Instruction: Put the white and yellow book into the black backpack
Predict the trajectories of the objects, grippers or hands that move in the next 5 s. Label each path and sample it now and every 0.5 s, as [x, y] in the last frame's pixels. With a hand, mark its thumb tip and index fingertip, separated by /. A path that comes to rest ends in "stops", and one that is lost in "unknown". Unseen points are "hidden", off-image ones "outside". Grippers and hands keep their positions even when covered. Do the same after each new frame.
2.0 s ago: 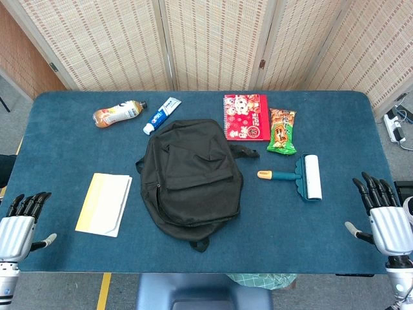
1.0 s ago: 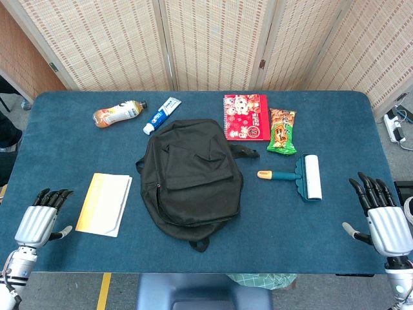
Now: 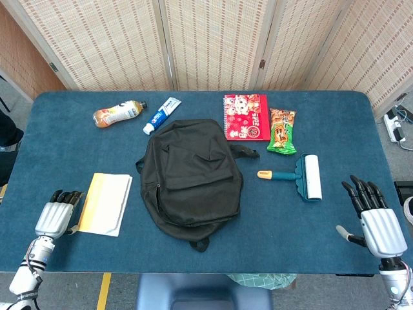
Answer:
white and yellow book: [105, 204] [113, 201] [116, 200] [116, 200] [116, 200] [117, 200] [118, 200] [118, 199] [120, 198] [124, 194] [127, 191]
left robot hand: [80, 227]/[84, 192] [96, 228]/[103, 194] [92, 224]/[102, 193] [88, 223]/[100, 196] [93, 225]/[106, 199] [96, 225]/[107, 199] [97, 224]/[109, 199] [99, 223]/[110, 199] [103, 223]/[114, 201] [110, 218]/[119, 199] [119, 214]/[128, 198]

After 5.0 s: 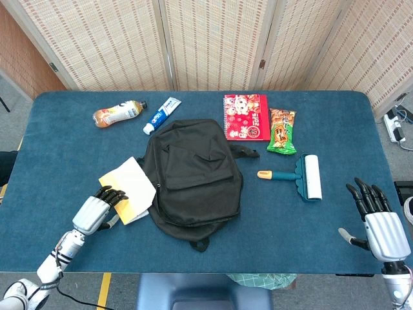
white and yellow book: [127, 191] [130, 187] [132, 185] [134, 183] [133, 183] [123, 187] [109, 195] [115, 197] [125, 200] [129, 202] [133, 205]
left robot hand: [119, 214]/[128, 198] [125, 211]/[136, 195] [131, 209]/[139, 194] [132, 207]/[135, 197] [132, 206]/[133, 200] [122, 206]/[122, 201] [101, 208]/[103, 199] [107, 209]/[106, 203] [115, 212]/[113, 207] [118, 215]/[116, 209] [121, 219]/[119, 213]
right robot hand: [339, 229]/[347, 185] [341, 229]/[348, 184] [341, 229]/[350, 185] [341, 230]/[348, 185] [341, 229]/[348, 185] [335, 229]/[341, 185] [317, 229]/[316, 185] [266, 233]/[250, 194] [226, 225]/[210, 199] [210, 216]/[200, 204] [202, 202]/[196, 195]

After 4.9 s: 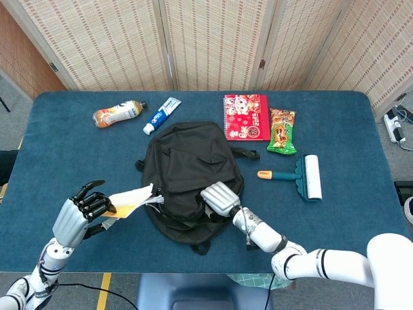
white and yellow book: [129, 203] [150, 210] [178, 219] [189, 221] [187, 217] [180, 209] [173, 198] [181, 201] [183, 202] [182, 195] [183, 192]
black backpack: [192, 183] [191, 183] [188, 183] [187, 183] [185, 183] stops
left robot hand: [118, 217]/[116, 211] [133, 225]/[132, 219] [162, 238]/[165, 232] [178, 237]/[182, 231] [185, 234]/[190, 228] [184, 224]/[190, 218] [179, 213]/[186, 205] [194, 220]/[201, 214] [199, 222]/[206, 216] [201, 214]/[208, 208] [204, 209]/[211, 202]
right robot hand: [205, 207]/[198, 200] [189, 182]/[185, 174] [176, 166]/[174, 158] [172, 162]/[171, 154] [168, 163]/[167, 154] [168, 164]/[166, 155] [168, 164]/[166, 156] [168, 166]/[167, 157] [168, 168]/[167, 159] stops

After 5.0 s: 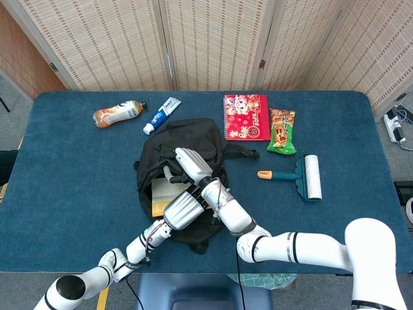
white and yellow book: [183, 192] [177, 185] [177, 187] [179, 190] [181, 194] [181, 197] [181, 199] hidden hidden hidden hidden
left robot hand: [204, 209]/[211, 202] [200, 198]/[207, 188] [201, 195]/[206, 184] [201, 204]/[208, 189] [188, 214]/[196, 195] [166, 218]/[163, 201] [147, 215]/[143, 200] [143, 214]/[141, 199] [140, 212]/[138, 194] [127, 204]/[126, 187] [101, 198]/[98, 176]
right robot hand: [165, 167]/[165, 158] [165, 168]/[165, 159] [166, 165]/[165, 156] [170, 159]/[170, 150] [173, 161]/[172, 152] [174, 170]/[171, 160] [178, 201]/[171, 188] [179, 230]/[165, 205] [194, 243]/[172, 205] [220, 220]/[203, 180] [288, 196]/[284, 159]

